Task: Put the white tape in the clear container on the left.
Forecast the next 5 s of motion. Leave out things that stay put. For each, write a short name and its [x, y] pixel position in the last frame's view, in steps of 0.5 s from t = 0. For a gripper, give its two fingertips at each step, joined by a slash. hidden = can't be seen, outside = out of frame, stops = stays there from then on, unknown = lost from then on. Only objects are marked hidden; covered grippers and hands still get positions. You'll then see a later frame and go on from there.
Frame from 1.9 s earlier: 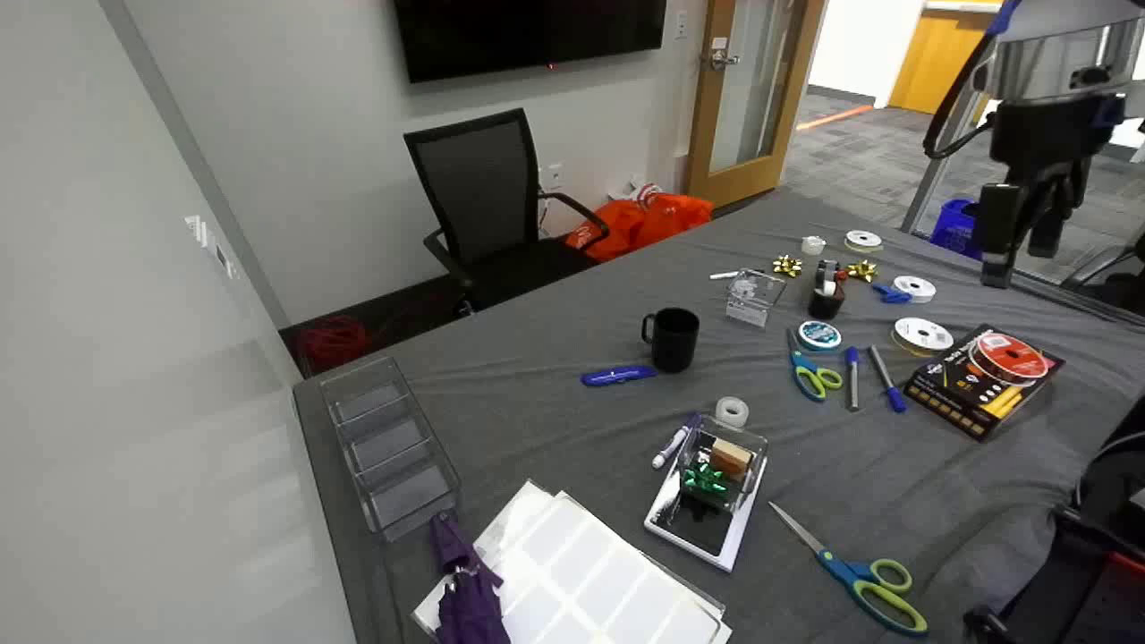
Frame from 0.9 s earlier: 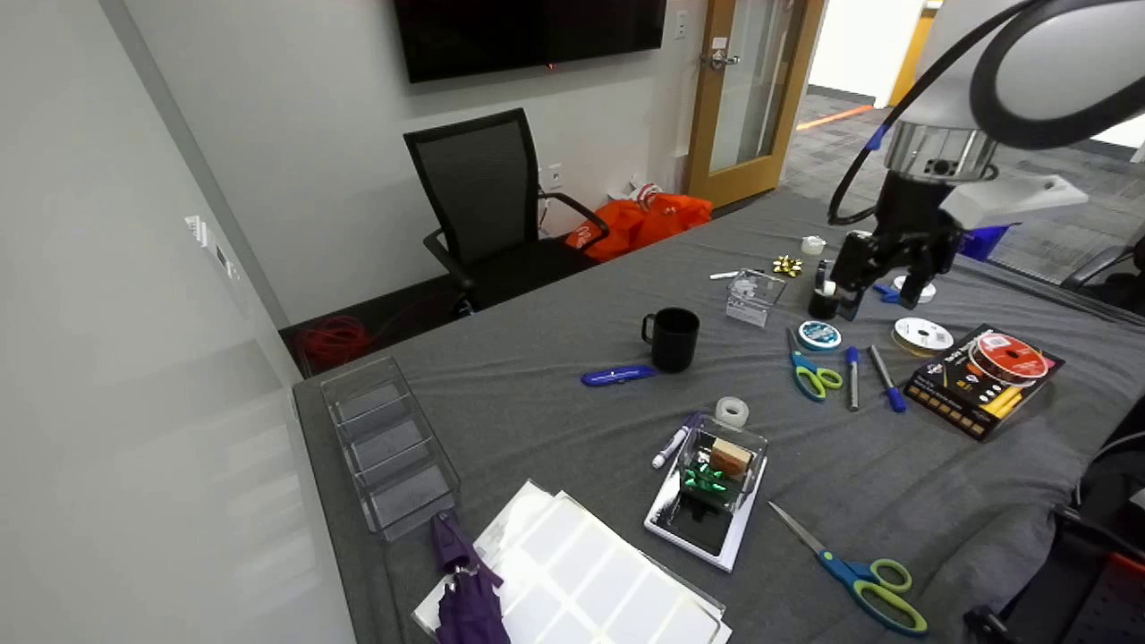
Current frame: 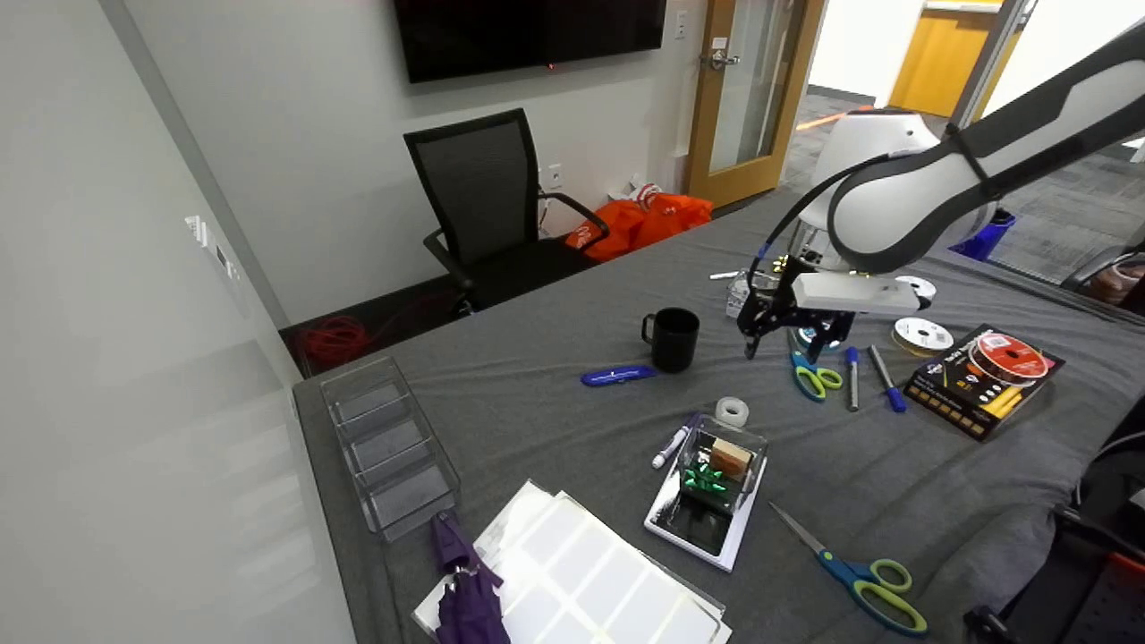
gripper: [807, 357]/[752, 354] [778, 372]/[724, 369] [769, 392]/[716, 391] [760, 401]/[708, 401] [757, 405]/[706, 405] [748, 404]/[711, 405] [755, 396]/[705, 401] [752, 394]/[703, 401] [751, 394]/[702, 401] [752, 398]/[706, 408] [750, 410]/[711, 419]

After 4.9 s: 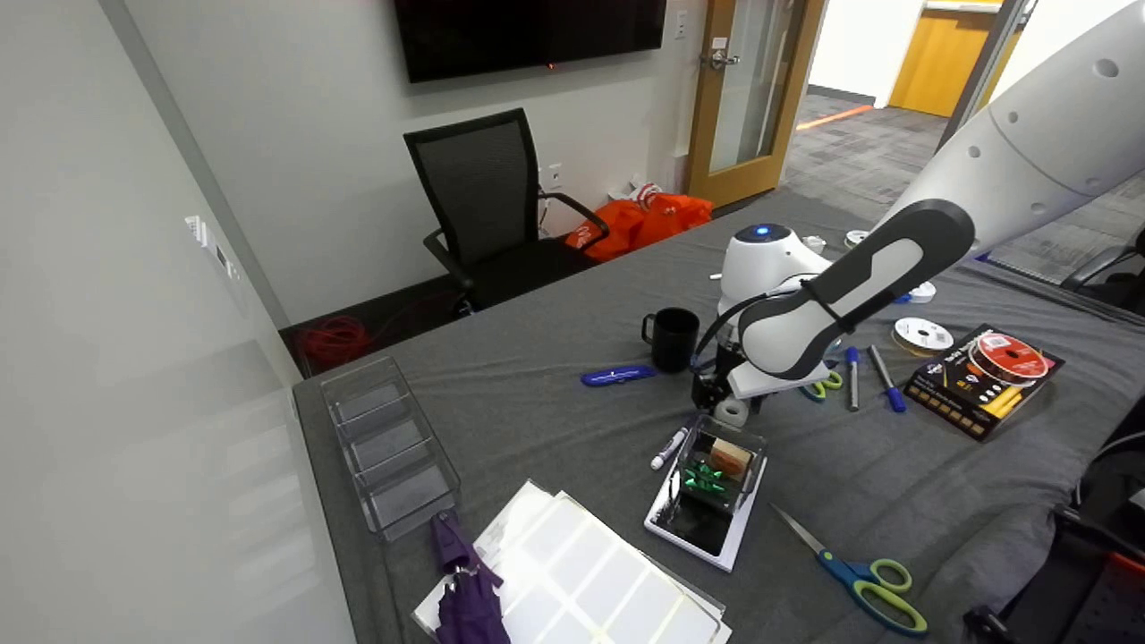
white marker with purple cap: [673, 444] [673, 444] [662, 436] [651, 429] [639, 421] [625, 411] [608, 397] stops
gripper: [752, 409]/[709, 418] [740, 412]/[713, 418] [739, 409]/[711, 414] [738, 402]/[709, 406] [741, 402]/[713, 406] [757, 410]/[727, 415] [762, 408]/[732, 414] [747, 401]/[717, 405] [744, 400]/[714, 403] stops

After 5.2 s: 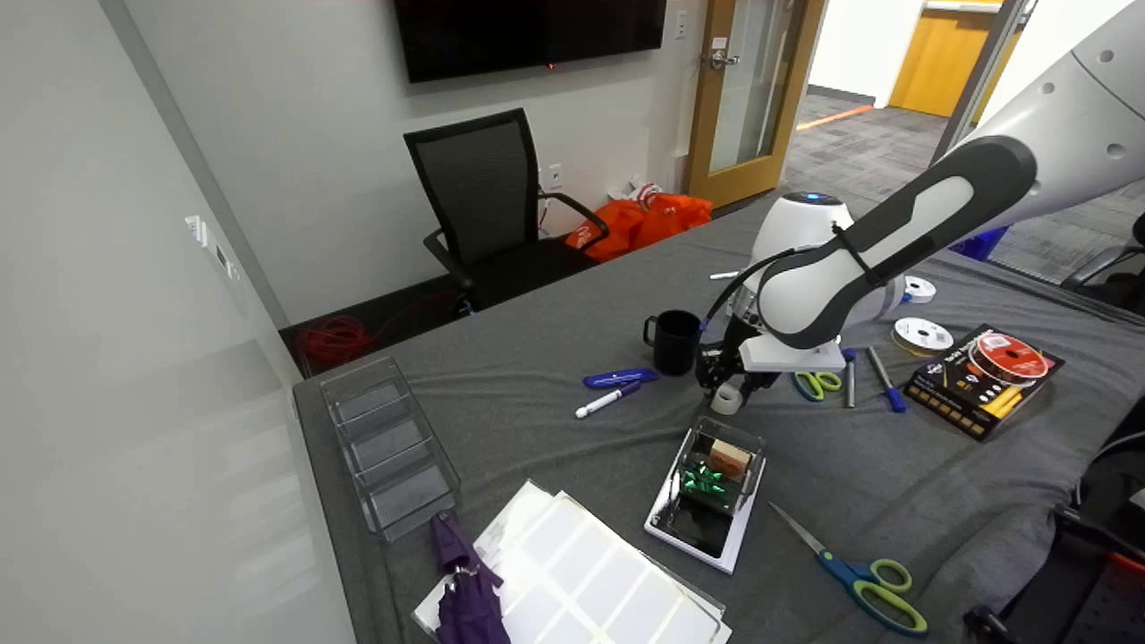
white tape roll: [726, 399] [730, 403] [734, 407] [738, 409] [751, 422] [769, 443] [762, 450] [739, 462] [728, 462] [725, 485] [725, 487]
gripper: [738, 401]/[708, 401] [734, 403]/[706, 402] [737, 409]/[708, 409] [748, 406]/[718, 408] [760, 422]/[727, 425] [783, 442]/[747, 448] [784, 454]/[744, 462] [759, 464]/[718, 471] [749, 461]/[708, 467] [754, 467]/[695, 476] [756, 465]/[690, 475]

